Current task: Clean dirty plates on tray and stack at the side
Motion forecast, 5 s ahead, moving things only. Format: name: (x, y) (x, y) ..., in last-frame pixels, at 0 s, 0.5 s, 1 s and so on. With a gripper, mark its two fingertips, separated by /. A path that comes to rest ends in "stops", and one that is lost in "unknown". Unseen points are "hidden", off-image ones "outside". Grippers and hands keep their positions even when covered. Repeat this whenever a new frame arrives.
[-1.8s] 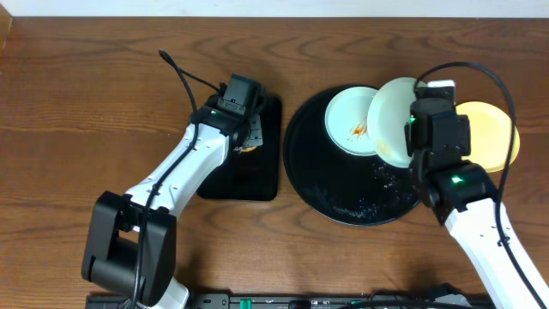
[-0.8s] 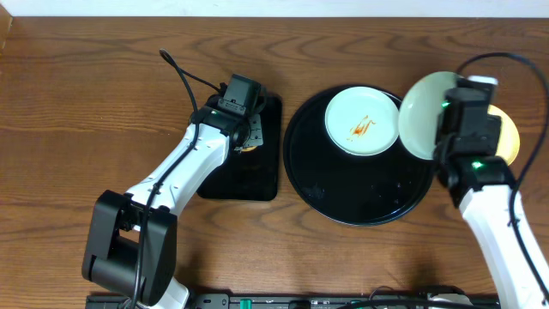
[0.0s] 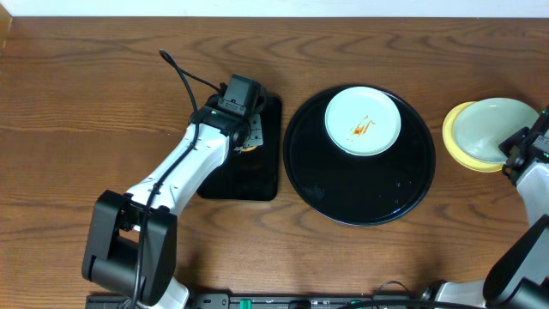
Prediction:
pale green plate with faint yellow smear: (496, 130) (489, 131) (483, 133) stops
pale green plate: (363, 121) (363, 121) (363, 121) (355, 133) (348, 145) (347, 148) stops
green and orange sponge: (248, 135) (248, 135) (248, 135) (253, 129) (303, 121) (347, 136) (360, 155) (338, 136) (359, 146) (334, 139) (288, 124)
robot's left gripper: (243, 134)/(245, 134) (243, 134)/(245, 134) (243, 134)/(245, 134) (243, 134)/(245, 134) (299, 111)/(301, 111) (356, 143)/(357, 144) (356, 158)/(357, 159) (332, 137)/(334, 138) (355, 144)/(357, 145) (321, 136)/(322, 136) (289, 118)/(290, 119)
robot's right gripper: (533, 151)/(533, 152) (448, 129)/(460, 136) (385, 141)/(398, 146) (384, 152)/(384, 152) (383, 158)/(383, 158) (382, 160)/(382, 160) (382, 161)/(382, 161) (381, 162)/(381, 162) (381, 163)/(381, 163) (381, 163)/(381, 163) (381, 158)/(381, 158)

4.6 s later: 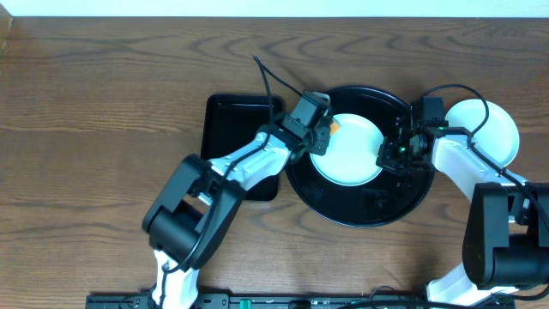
pale green plate: (347, 149) (345, 152) (365, 134) (374, 128) (376, 129) (402, 127) (441, 125) (480, 123) (487, 132) (481, 132) (481, 132)
green and orange sponge: (327, 136) (278, 121) (250, 120) (242, 127) (242, 131) (242, 132) (241, 132) (241, 133) (241, 134) stops
robot's left gripper: (318, 132)/(319, 132) (272, 120)/(274, 120) (236, 122)/(238, 122) (237, 132)/(239, 132) (237, 135)/(239, 134) (237, 135)/(239, 134) (237, 135)/(239, 134) (237, 135)/(239, 135) (237, 135)/(239, 135) (222, 138)/(249, 135) (189, 144)/(221, 139)
robot's right gripper: (381, 163)/(381, 163) (381, 155)/(381, 155) (397, 129)/(397, 129) (420, 117)/(420, 117) (415, 115)/(415, 115) (419, 115)/(419, 115) (455, 116)/(455, 116) (522, 144)/(522, 144) (507, 134)/(518, 145) (426, 135)/(454, 143) (400, 150)/(444, 149)

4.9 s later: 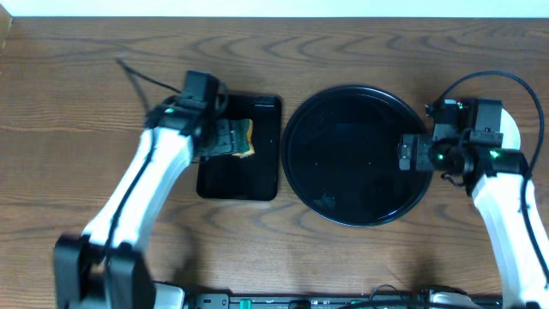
robot's left gripper: (197, 147)/(228, 143) (173, 165)/(207, 160) (171, 176)/(206, 171) (173, 177)/(207, 172) (174, 178)/(208, 173) (174, 178)/(208, 173) (174, 178)/(208, 173) (174, 178)/(208, 173) (163, 178)/(205, 173) (151, 181)/(191, 174) (149, 181)/(191, 177)
robot's right gripper: (397, 148)/(439, 148) (416, 165)/(467, 161) (417, 178)/(470, 175) (421, 184)/(474, 180) (428, 172)/(489, 167) (407, 173)/(457, 169) (404, 177)/(453, 173) stops

